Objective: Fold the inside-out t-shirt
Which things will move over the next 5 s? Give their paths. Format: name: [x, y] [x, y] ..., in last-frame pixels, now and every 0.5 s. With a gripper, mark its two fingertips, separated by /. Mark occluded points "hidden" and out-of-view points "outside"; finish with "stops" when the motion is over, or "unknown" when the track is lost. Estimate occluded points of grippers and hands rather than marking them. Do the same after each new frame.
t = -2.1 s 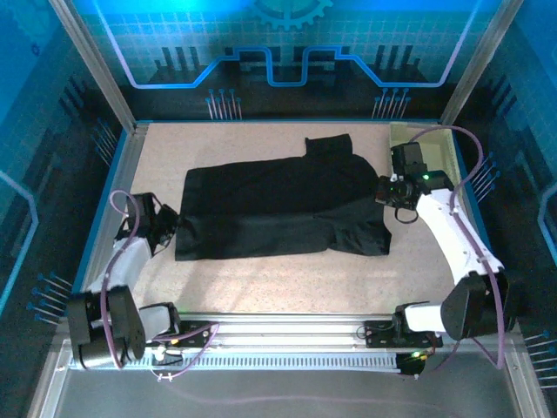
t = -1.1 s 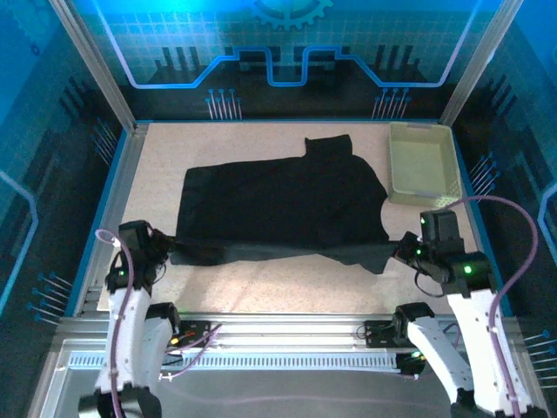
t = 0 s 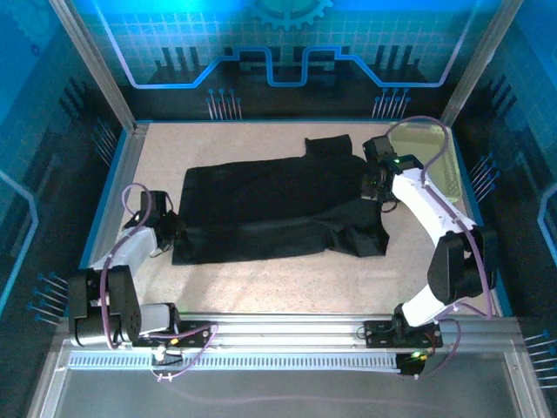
black t-shirt: [285, 205] [285, 205] [285, 205] [282, 204] [281, 204] [280, 204] [280, 204] [280, 206] [279, 212] [277, 218] [277, 221]
robot's left gripper: [175, 230]/[175, 230] [166, 226]/[176, 215] [192, 252]/[202, 242] [179, 248]/[187, 236] [185, 243]/[195, 231] [184, 241]/[192, 226] [194, 208]/[207, 195] [205, 230]/[216, 217] [192, 247]/[206, 231] [179, 177]/[194, 162] [177, 183]/[189, 172]
robot's right gripper: [377, 194]/[378, 195] [368, 191]/[386, 193] [354, 241]/[370, 245] [371, 238]/[386, 244] [356, 245]/[371, 251] [372, 243]/[385, 252] [348, 203]/[364, 208] [342, 227]/[357, 232] [359, 239]/[375, 246] [330, 161]/[346, 164] [322, 140]/[338, 142]

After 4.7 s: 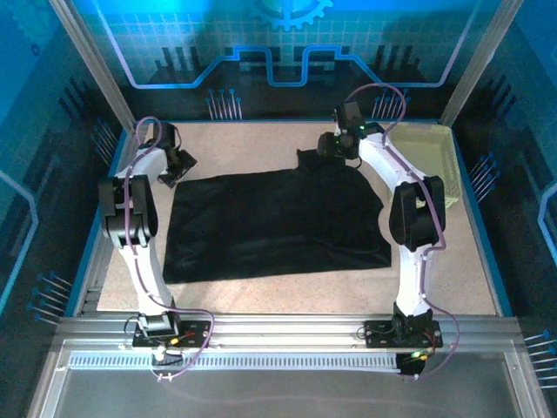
robot's left gripper: [175, 180]/[189, 166] [179, 182]/[188, 174] [180, 182]/[184, 178] [180, 182]/[180, 182] [183, 175]/[183, 175] [183, 179]/[191, 171] [182, 186]/[190, 180] [183, 185]/[187, 183] [178, 180]/[186, 175] [180, 186]/[189, 181] [183, 188]/[190, 184]
robot's right gripper: [323, 149]/[339, 151] [321, 138]/[337, 140] [332, 145]/[346, 147] [336, 147]/[337, 147] [341, 126]/[341, 126] [340, 130]/[341, 131] [340, 132]/[340, 132] [340, 135]/[340, 135] stops

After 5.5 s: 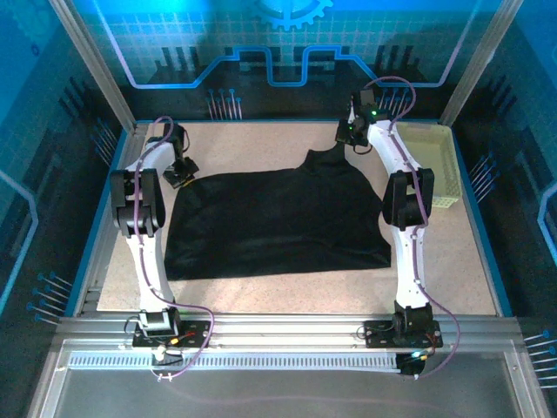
black t-shirt: [278, 220] [279, 217] [278, 228] [278, 240] [278, 245] [278, 245] [278, 245] [282, 244] [285, 244] [273, 243] [270, 243]
robot's left gripper: [187, 183]/[188, 182] [182, 180]/[182, 180] [178, 195]/[178, 195] [175, 225]/[175, 224] [174, 245]/[174, 245] [160, 240]/[169, 227] [198, 237]/[208, 226] [174, 250]/[181, 235] [199, 238]/[209, 227] [187, 246]/[196, 232] [183, 243]/[194, 228]
robot's right gripper: [342, 139]/[342, 139] [349, 128]/[350, 128] [363, 160]/[364, 160] [376, 203]/[377, 203] [383, 234]/[384, 234] [379, 221]/[395, 229] [333, 221]/[349, 226] [346, 226]/[360, 234] [342, 216]/[358, 222] [352, 233]/[367, 241] [356, 214]/[383, 221]

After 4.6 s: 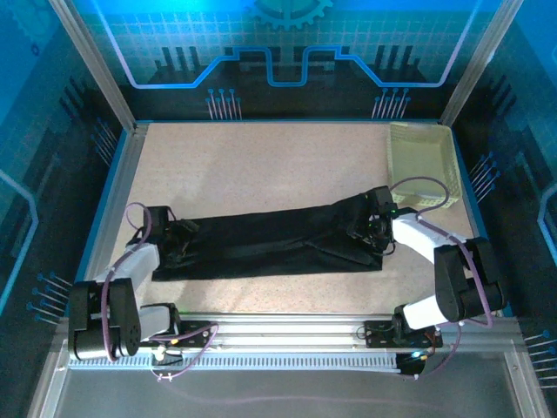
black t-shirt: [270, 243] [270, 243] [270, 243] [269, 243] [273, 243] [284, 241] [294, 239] [304, 236] [319, 235] [311, 237] [313, 237]
robot's left gripper: [185, 245]/[194, 230] [184, 243]/[195, 228] [185, 244]/[196, 229] [185, 244]/[196, 229] [181, 245]/[192, 229] [186, 247]/[198, 232] [182, 242]/[197, 228] [197, 249]/[211, 240] [227, 260]/[241, 254] [203, 251]/[219, 242] [227, 259]/[236, 256]
robot's right gripper: [354, 232]/[369, 241] [358, 215]/[383, 222] [355, 224]/[374, 228] [349, 226]/[362, 228] [355, 227]/[356, 227] [376, 214]/[377, 214] [381, 208]/[382, 208] [385, 199]/[385, 199] [381, 189]/[381, 189] [363, 191]/[364, 191] [356, 189]/[356, 189]

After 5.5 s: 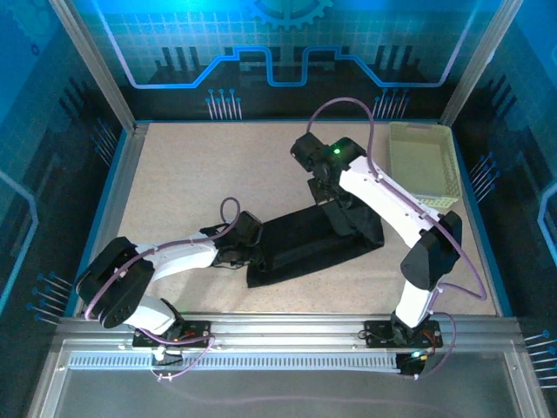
black t-shirt: [315, 238] [308, 242] [302, 245] [297, 248] [294, 247] [293, 246] [291, 245] [291, 245] [286, 244] stops
robot's left gripper: [253, 256]/[260, 253] [252, 257]/[259, 254] [250, 259]/[256, 256] [243, 260]/[253, 255] [220, 256]/[232, 248] [234, 236]/[248, 230] [242, 227]/[250, 223] [244, 222]/[245, 221] [230, 211]/[230, 210] [223, 211]/[233, 203] [237, 236]/[248, 231]
robot's right gripper: [334, 194]/[335, 193] [300, 216]/[300, 215] [277, 228]/[278, 227] [266, 230]/[267, 230] [252, 237]/[266, 233] [289, 251]/[311, 242] [273, 268]/[291, 258] [273, 264]/[274, 264] [269, 271]/[270, 270] [253, 271]/[266, 258] [300, 221]/[315, 217]

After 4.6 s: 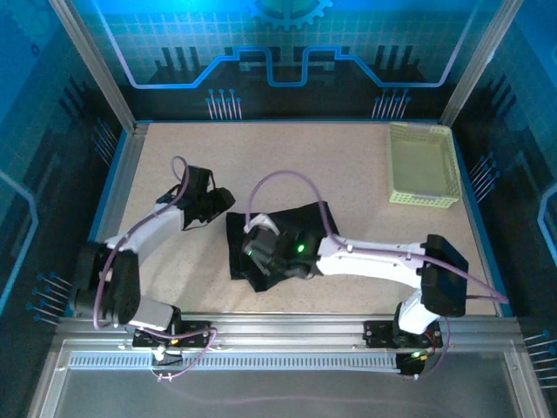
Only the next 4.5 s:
robot's left gripper: [220, 209]/[230, 201] [237, 239]/[248, 234] [283, 193]/[292, 191] [234, 207]/[250, 202] [226, 232]/[240, 225] [242, 219]/[244, 219] [236, 205]/[244, 201] [232, 228]/[243, 222] [247, 219]/[247, 219] [255, 192]/[255, 192]
robot's right gripper: [262, 254]/[276, 243] [304, 224]/[319, 220] [298, 266]/[314, 263] [309, 224]/[327, 222] [295, 199]/[311, 198] [296, 202]/[301, 202] [302, 192]/[303, 192] [304, 194]/[305, 193] stops

